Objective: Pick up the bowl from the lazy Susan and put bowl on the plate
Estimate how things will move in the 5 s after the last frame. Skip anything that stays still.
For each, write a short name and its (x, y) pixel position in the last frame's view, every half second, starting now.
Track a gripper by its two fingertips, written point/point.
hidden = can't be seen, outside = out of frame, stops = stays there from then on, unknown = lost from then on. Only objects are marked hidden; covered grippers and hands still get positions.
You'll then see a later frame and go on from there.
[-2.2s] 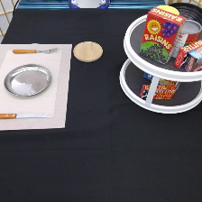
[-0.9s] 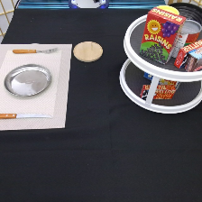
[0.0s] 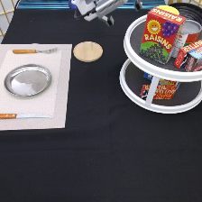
black bowl: (185, 17) (185, 17) (185, 17) (181, 17) (173, 18) (166, 19) (162, 20) (162, 20) (161, 20) (158, 22) (154, 25)
gripper: (113, 23)/(136, 10) (115, 37)/(137, 25) (119, 43)/(139, 32) (118, 48)/(139, 37) (119, 59)/(141, 50) (121, 56)/(142, 48) (116, 43)/(137, 33) (114, 39)/(135, 30) (113, 43)/(134, 35) (114, 47)/(135, 39) (116, 56)/(138, 48)

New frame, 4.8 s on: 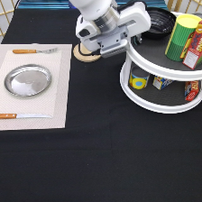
black bowl: (155, 23) (152, 27) stops
gripper: (115, 52)/(136, 44) (117, 60)/(140, 51) (117, 63)/(141, 54) (112, 52)/(136, 39) (106, 27)/(134, 12) (106, 11)/outside (108, 9)/outside (109, 19)/(136, 6) (112, 24)/(137, 13) (116, 30)/(140, 20) (123, 22)/(144, 16)

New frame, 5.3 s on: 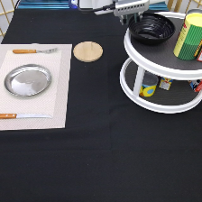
black bowl: (152, 29) (152, 29) (152, 29) (152, 29) (152, 29) (152, 29) (152, 29) (152, 29) (152, 29) (152, 29) (148, 22)
gripper: (125, 24)/(137, 21) (132, 16)/(132, 16) outside (124, 2)/outside (116, 9)/(143, 3) (113, 23)/(138, 17) (115, 30)/(139, 24) (118, 30)/(143, 24) (121, 29)/(140, 25) (129, 27)/(131, 27) (127, 25)/(127, 25)

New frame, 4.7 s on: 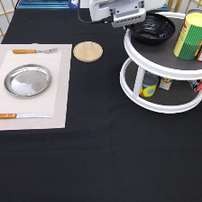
black bowl: (152, 29) (146, 17) (115, 4) (84, 16) (59, 30) (40, 39) (24, 47) (13, 55) (11, 68) (23, 75) (25, 77)
gripper: (129, 27)/(130, 27) (122, 18)/(122, 18) (92, 2)/(92, 2) (60, 13)/(60, 13) (37, 28)/(37, 28) (25, 33)/(25, 33) (16, 37)/(16, 37) (10, 42)/(10, 42) (14, 55)/(14, 55) (24, 62)/(24, 62) (28, 65)/(28, 65)

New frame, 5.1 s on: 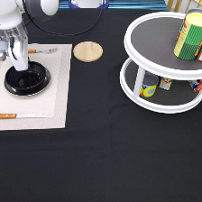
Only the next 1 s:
gripper: (28, 65)/(28, 65) (26, 57)/(26, 65) (22, 41)/(22, 54)

